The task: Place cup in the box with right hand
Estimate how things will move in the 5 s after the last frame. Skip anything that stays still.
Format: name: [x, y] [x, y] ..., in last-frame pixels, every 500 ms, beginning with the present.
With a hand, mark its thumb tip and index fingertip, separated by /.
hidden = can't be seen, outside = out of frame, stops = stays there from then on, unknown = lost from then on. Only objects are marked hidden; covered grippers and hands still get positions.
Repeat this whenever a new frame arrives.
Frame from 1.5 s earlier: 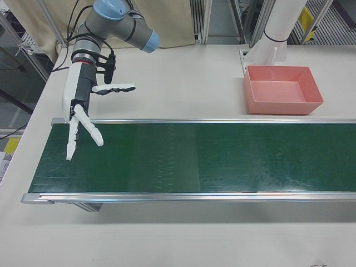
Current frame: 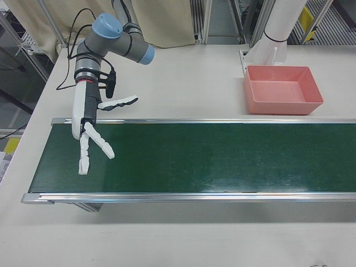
blue plastic cup: hidden hidden hidden hidden [345, 144] [327, 143] [294, 143] [254, 143] [222, 143] [191, 142] [151, 140]
white robot hand: [137, 98]/[112, 156] [138, 105]/[114, 160] [138, 112]/[117, 164] [139, 116]/[119, 166] [141, 114]/[121, 166] [142, 114]/[122, 166] [142, 115]/[122, 166] [144, 121]/[125, 168] [145, 120]/[128, 169] [147, 120]/[132, 167] [148, 132]/[140, 161]

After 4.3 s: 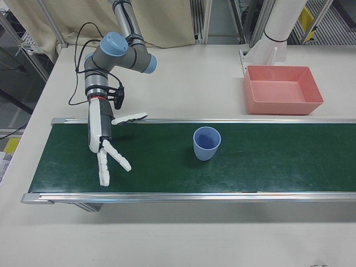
blue plastic cup: [207, 143] [167, 141] [132, 139] [135, 127] [159, 95] [212, 73] [265, 51] [293, 39] [284, 48] [268, 64] [255, 77]
white robot hand: [146, 115]/[129, 169] [147, 127]/[137, 163] [148, 136]/[144, 157] [145, 121]/[148, 141] [167, 94]/[177, 108] [217, 69]/[234, 82] [266, 44]/[291, 57] [294, 27]/[320, 44] [288, 32]/[312, 51] [273, 47]/[297, 63] [261, 58]/[285, 72]

